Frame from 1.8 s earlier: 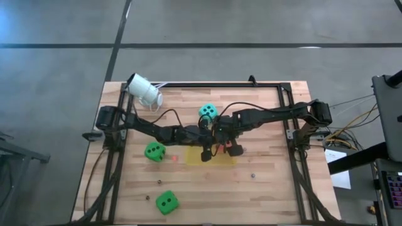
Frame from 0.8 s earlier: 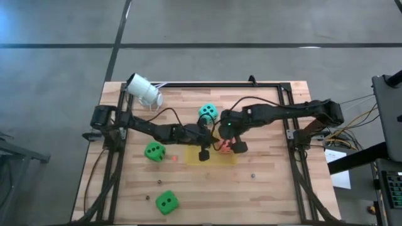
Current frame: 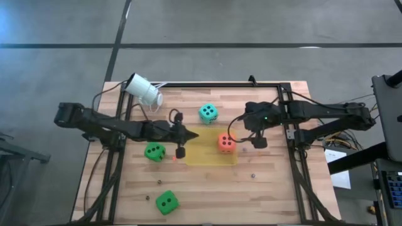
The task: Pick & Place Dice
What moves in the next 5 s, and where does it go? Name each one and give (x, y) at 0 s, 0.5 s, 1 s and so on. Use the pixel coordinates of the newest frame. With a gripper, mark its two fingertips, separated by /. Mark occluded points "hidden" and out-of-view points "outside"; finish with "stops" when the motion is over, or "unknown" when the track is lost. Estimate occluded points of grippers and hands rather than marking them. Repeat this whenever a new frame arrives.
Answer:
robot's left gripper: (198, 136)/(198, 136) (185, 132)/(185, 132) (181, 131)/(181, 132) (174, 130)/(174, 131) (173, 131)/(173, 131) (166, 132)/(166, 132) (165, 138)/(165, 138) (157, 143)/(157, 143) (148, 145)/(148, 145) (148, 146)/(148, 146) (156, 146)/(156, 146)
robot's right gripper: (242, 139)/(239, 122) (245, 141)/(242, 124) (244, 141)/(241, 124) (244, 141)/(241, 124) (244, 141)/(241, 124) (244, 141)/(241, 124) (246, 142)/(244, 125) (248, 143)/(246, 126) stops

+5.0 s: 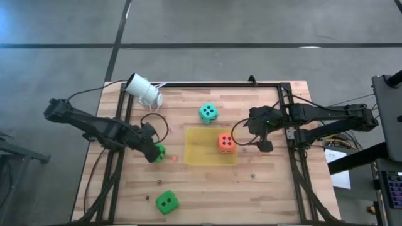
robot's left gripper: (156, 146)/(156, 146) (157, 143)/(157, 143) (154, 144)/(156, 145) (149, 144)/(160, 149) (146, 144)/(159, 151) (148, 146)/(161, 152) stops

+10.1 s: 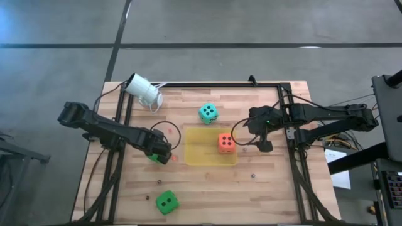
green die: (157, 153) hidden (181, 138) (197, 135) (203, 138) (207, 143) (208, 142) stops
robot's left gripper: (151, 148)/(162, 155) (156, 140)/(166, 149) (175, 131)/(181, 144) (197, 124)/(199, 139) (204, 130)/(204, 145) (207, 133)/(207, 148) (208, 134)/(208, 148) (208, 133)/(207, 149) (209, 133)/(208, 149) stops

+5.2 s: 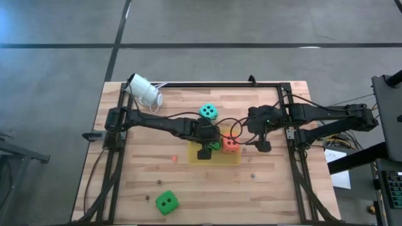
robot's left gripper: (211, 132)/(211, 149) (211, 132)/(211, 149) (211, 132)/(211, 149) (212, 132)/(212, 149) (212, 132)/(212, 149) (212, 132)/(212, 149) (213, 132)/(213, 149) (214, 132)/(214, 148) (217, 131)/(217, 148) (220, 131)/(219, 148) (214, 131)/(213, 148)
robot's right gripper: (246, 144)/(242, 128) (244, 139)/(242, 132) (244, 136)/(244, 136) (236, 140)/(236, 140) (224, 140)/(224, 140) (216, 144)/(216, 144) (216, 142)/(216, 142) stops

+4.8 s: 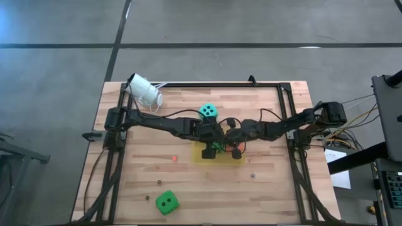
robot's left gripper: (218, 131)/(218, 148) (210, 129)/(209, 146) (196, 136)/(196, 153) (173, 149)/(177, 166) (162, 165)/(166, 182) (156, 174)/(160, 190) (158, 177)/(162, 193) (158, 176)/(163, 192) (159, 177)/(165, 191) (162, 179)/(168, 192) (163, 181)/(168, 197)
robot's right gripper: (216, 141)/(216, 141) (221, 141)/(221, 141) (231, 141)/(231, 141) (235, 143)/(235, 143) stops

